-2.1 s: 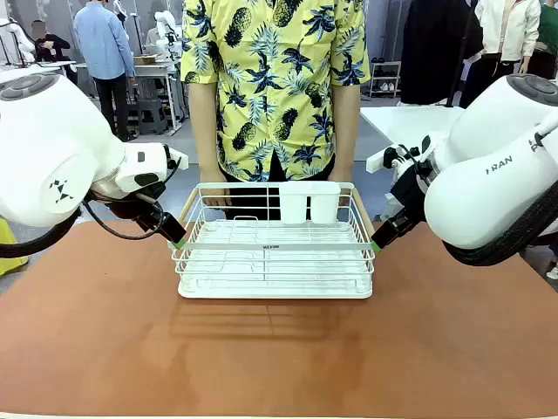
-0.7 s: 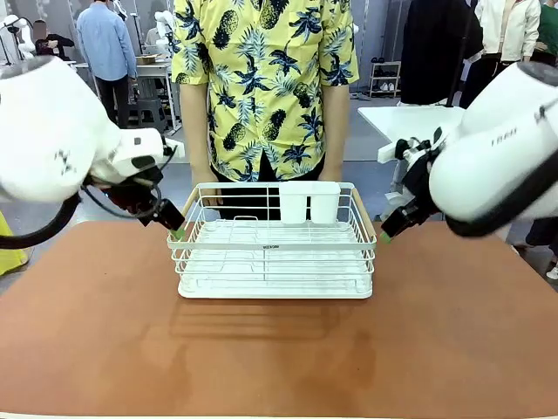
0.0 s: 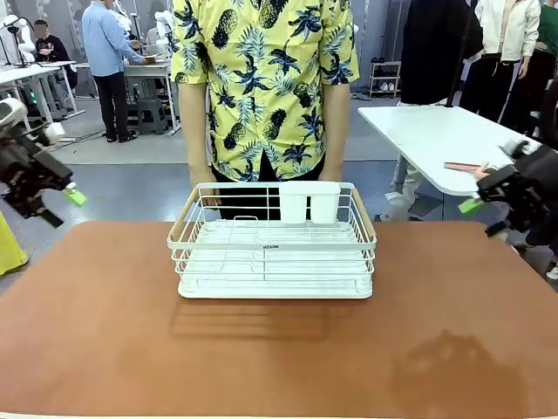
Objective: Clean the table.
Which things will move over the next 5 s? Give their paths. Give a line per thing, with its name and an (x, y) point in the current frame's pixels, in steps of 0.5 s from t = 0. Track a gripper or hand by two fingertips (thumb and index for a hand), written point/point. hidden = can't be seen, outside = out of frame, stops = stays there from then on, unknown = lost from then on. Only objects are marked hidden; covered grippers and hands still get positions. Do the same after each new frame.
pink lint roller: (473, 170) (473, 170) (473, 170) (473, 170) (473, 170) (474, 170) (462, 167) (396, 150) (331, 133) (240, 122) (142, 132)
hand on the left: (219, 204)/(212, 210) (217, 205)/(210, 211) (217, 207)/(209, 213) (233, 207)/(226, 213) (269, 203)/(262, 209) (292, 200)/(284, 207) (304, 189)/(296, 198) (301, 162)/(294, 172) (297, 135)/(292, 146) (242, 120)/(237, 131) (138, 129)/(130, 138)
hand on the right: (319, 200)/(325, 208) (317, 199)/(323, 207) (315, 196)/(321, 205) (325, 190)/(331, 198) (356, 179)/(363, 185) (412, 161)/(424, 164) (443, 158)/(453, 159) (388, 133)/(391, 140) (332, 108)/(329, 122) (295, 129)/(293, 144) (304, 186)/(311, 196)
robot's left gripper: (86, 205)/(64, 223) (43, 200)/(24, 228) (45, 198)/(27, 227) (24, 189)/(10, 225) (1, 182)/outside (6, 180)/outside stops
robot's right gripper: (483, 232)/(460, 210) (533, 247)/(517, 211) (535, 242)/(522, 204) (556, 241)/(545, 199) outside stops

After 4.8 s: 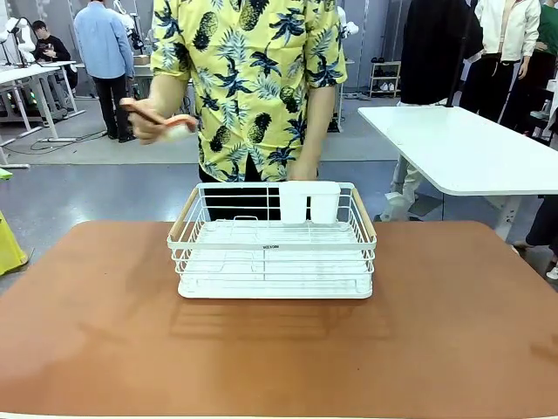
pink lint roller: (163, 120) (110, 148) (115, 141) (111, 144) (108, 148) (108, 151) (109, 152) (108, 152) (109, 154) stops
hand on the left: (162, 121)/(157, 134) (102, 140)/(90, 144) (108, 131)/(95, 135) (103, 134)/(90, 138) (100, 138)/(86, 141) (100, 141)/(86, 144) (102, 144)/(87, 146) (101, 143)/(87, 146) (103, 145)/(88, 147) stops
hand on the right: (289, 184)/(296, 194) (326, 189)/(334, 198) (356, 201)/(363, 209) (345, 199)/(352, 207) (337, 199)/(344, 209) (333, 202)/(339, 211) (334, 204)/(340, 213) stops
robot's left gripper: (5, 180)/outside (5, 180)/outside (5, 180)/outside (7, 151)/outside (46, 129)/(16, 171) (80, 127)/(54, 168) (91, 126)/(68, 166) (89, 126)/(67, 167) (93, 137)/(79, 163) (91, 148)/(89, 153) (92, 146)/(88, 153)

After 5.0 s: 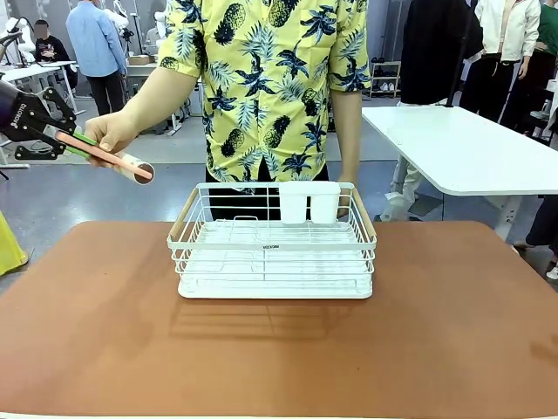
white wire dish rack: (273, 242) (273, 242) (273, 242) (274, 240) (278, 224) (289, 182) (296, 164) (276, 143) (270, 134) (263, 126) (259, 120)
pink lint roller: (109, 158) (110, 158) (110, 158) (110, 158) (110, 158) (110, 158) (110, 158) (110, 160) (112, 167) (114, 175) (117, 182)
hand on the left: (105, 148)/(90, 148) (148, 193)/(138, 199) (174, 203)/(167, 211) (191, 204)/(180, 216) (207, 188)/(192, 204) (210, 161)/(200, 175) (217, 157)/(210, 170) (207, 153)/(202, 165) (208, 147)/(207, 160) (209, 141)/(212, 156) (211, 136)/(216, 152)
hand on the right: (337, 206)/(341, 215) (337, 206)/(341, 215) (344, 201)/(352, 210) (367, 207)/(375, 217) (350, 202)/(368, 211) (359, 163)/(374, 176) (357, 157)/(372, 169) (346, 153)/(352, 165) (339, 148)/(339, 161) (332, 142)/(326, 156) (326, 137)/(316, 153)
robot's left gripper: (92, 146)/(88, 153) (93, 145)/(88, 154) (93, 146)/(88, 154) (93, 146)/(88, 154) (93, 146)/(88, 154) (93, 146)/(88, 154) (93, 146)/(88, 154) (93, 146)/(88, 154) (93, 146)/(88, 154) (94, 146)/(88, 154) (103, 167)/(97, 171)

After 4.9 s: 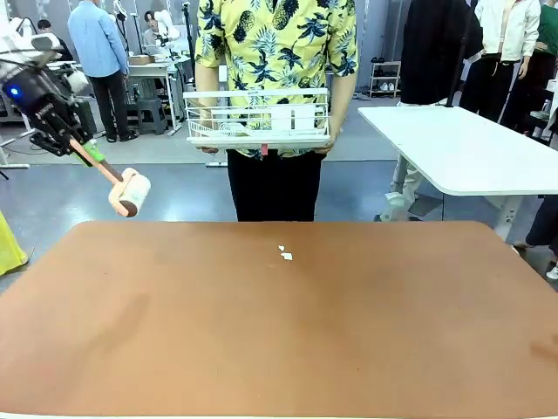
white wire dish rack: (258, 119) (261, 124) (263, 128) (264, 132) (263, 135) (259, 135) (257, 137) (257, 137) (257, 138) stops
pink lint roller: (116, 181) (123, 186) (130, 191) (154, 210) (181, 223) (212, 230) (220, 230) (229, 238) (242, 242) (260, 245) (277, 247)
hand on the left: (210, 136)/(216, 152) (213, 137)/(216, 153) (215, 138)/(215, 154) (214, 134)/(212, 152) (212, 132)/(209, 151) (209, 133)/(206, 152) stops
hand on the right: (326, 137)/(316, 153) (326, 137)/(319, 155) (325, 137)/(322, 156) (325, 134)/(326, 153) (324, 132)/(328, 151) (320, 133)/(325, 152) (317, 133)/(323, 153) stops
robot's left gripper: (99, 161)/(93, 165) (111, 170)/(105, 174) (115, 176)/(109, 179) (147, 200)/(141, 204) (168, 203)/(163, 208) (200, 214)/(195, 218) (208, 214)/(203, 218) (218, 223)/(213, 227) (230, 228)/(225, 232) (248, 231)/(243, 236) (264, 233)/(259, 238)

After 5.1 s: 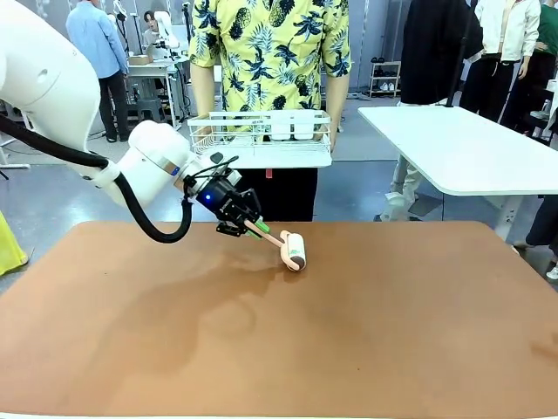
white wire dish rack: (261, 140) (262, 141) (262, 143) (262, 145) (262, 146) (265, 147) (271, 146) (278, 147) (284, 148) (282, 154) (271, 191)
pink lint roller: (280, 247) (292, 248) (300, 220) (297, 215) (235, 187) (139, 163) (79, 162) (73, 164) stops
hand on the left: (209, 134)/(205, 154) (211, 134)/(207, 154) (212, 136)/(207, 154) (213, 136)/(208, 155) (212, 136)/(207, 155) (214, 137)/(208, 155) (218, 136)/(212, 155) (224, 135)/(217, 154) (229, 136)/(221, 154) (226, 141)/(217, 158) (205, 168)/(195, 184)
hand on the right: (316, 136)/(325, 155) (318, 136)/(327, 155) (320, 137)/(328, 157) (321, 137)/(329, 158) (322, 138)/(331, 159) (326, 139)/(335, 159) (331, 140)/(341, 158) (338, 140)/(348, 158) (343, 143)/(353, 160) (341, 149)/(353, 166) (335, 174)/(350, 188)
robot's left gripper: (268, 233)/(263, 238) (280, 234)/(275, 239) (287, 205)/(283, 210) (283, 202)/(278, 208) (221, 170)/(215, 176) (127, 138)/(119, 140) (56, 139)/(47, 140) (63, 144)/(54, 145) stops

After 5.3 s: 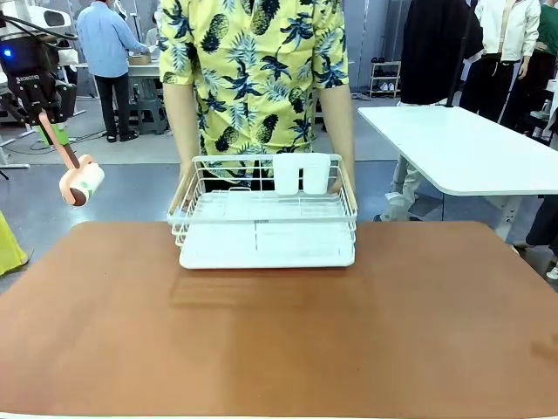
white wire dish rack: (264, 213) (271, 234) stops
pink lint roller: (74, 165) (74, 165) (74, 165) (74, 165) (74, 165) (75, 165) (92, 165) (109, 173) (122, 183) (129, 199) (132, 210)
hand on the left: (193, 184)/(181, 199) (188, 201)/(178, 214) (195, 199)/(189, 207) (220, 196)/(213, 203) (224, 199)/(216, 207) (201, 202)/(193, 208) (210, 205)/(202, 211) (212, 207)/(204, 214) stops
hand on the right: (331, 189)/(349, 201) (355, 205)/(366, 216) (358, 203)/(366, 213) (345, 191)/(352, 198) (331, 194)/(338, 203) (326, 195)/(332, 204) (319, 195)/(325, 204) stops
robot's left gripper: (62, 144)/(53, 145) (62, 144)/(53, 145) (62, 144)/(53, 145) (62, 144)/(53, 145) (62, 144)/(53, 145) (63, 144)/(54, 145) (80, 142)/(70, 145) (106, 156)/(101, 161) (118, 165)/(115, 170) (127, 184)/(124, 189) (125, 202)/(122, 208)

